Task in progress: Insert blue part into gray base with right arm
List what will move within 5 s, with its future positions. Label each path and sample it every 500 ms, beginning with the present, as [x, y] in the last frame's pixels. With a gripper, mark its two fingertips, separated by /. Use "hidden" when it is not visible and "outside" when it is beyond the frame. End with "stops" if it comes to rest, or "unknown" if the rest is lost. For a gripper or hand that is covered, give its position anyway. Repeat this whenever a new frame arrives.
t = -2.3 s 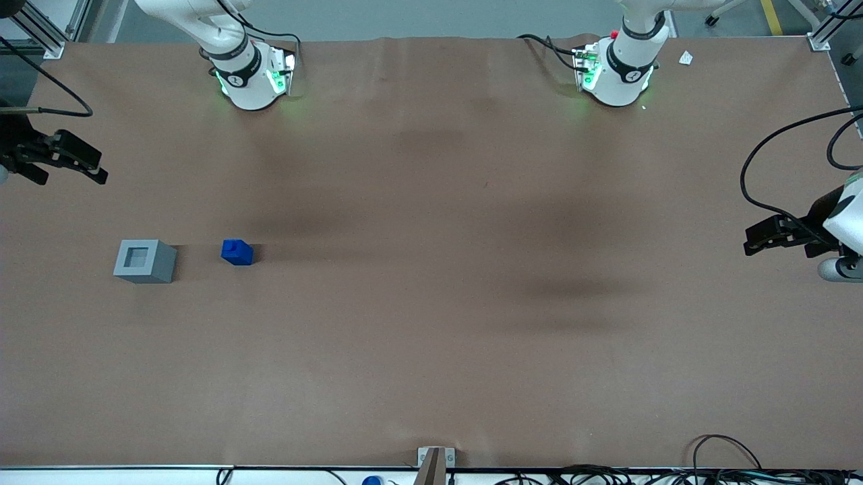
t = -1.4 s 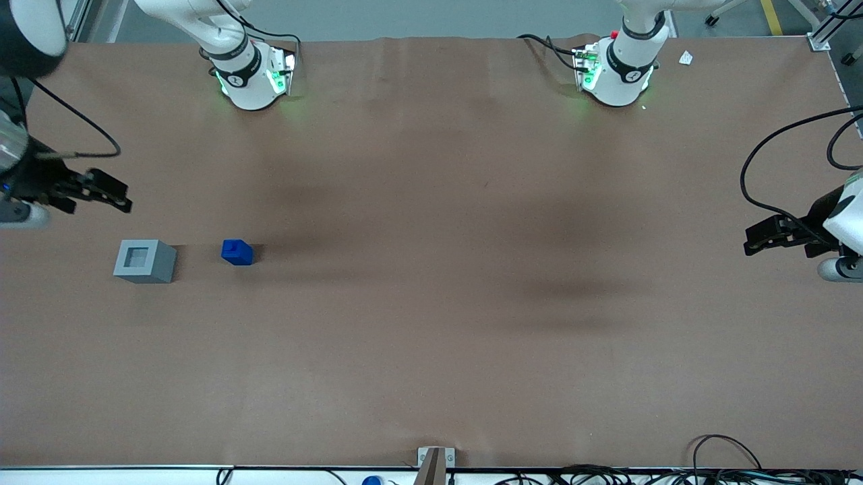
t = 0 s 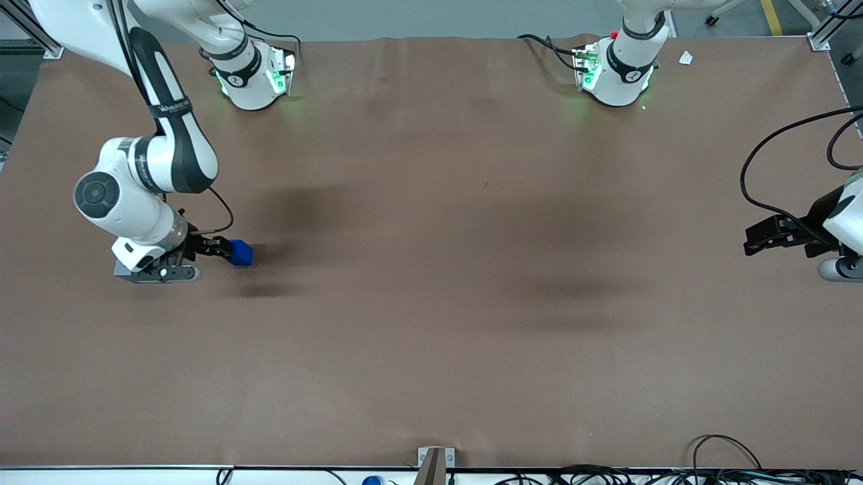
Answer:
blue block part: [237, 252] [237, 252] [237, 252] [237, 253] [237, 253] [236, 255] [216, 261] [179, 266] [152, 266] [125, 267] [119, 263]
gripper: [195, 257]/[229, 256] [203, 258]/[234, 256] [219, 256]/[247, 253] [220, 247]/[249, 245] [222, 246]/[247, 244] [226, 248]/[245, 247] [209, 253]/[229, 253] [155, 258]/[176, 258] [106, 262]/[127, 263] stops

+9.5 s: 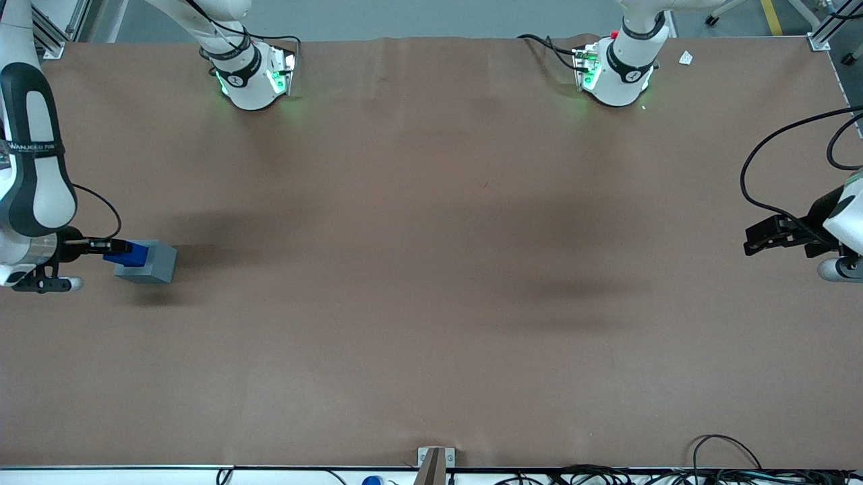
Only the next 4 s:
gripper: [113, 248]/[131, 248] [111, 249]/[129, 249] [98, 251]/[132, 251] [88, 250]/[125, 250] [89, 234]/[127, 234] [98, 224]/[138, 225] [96, 199]/[140, 200] [74, 178]/[122, 178] [78, 179]/[129, 177]

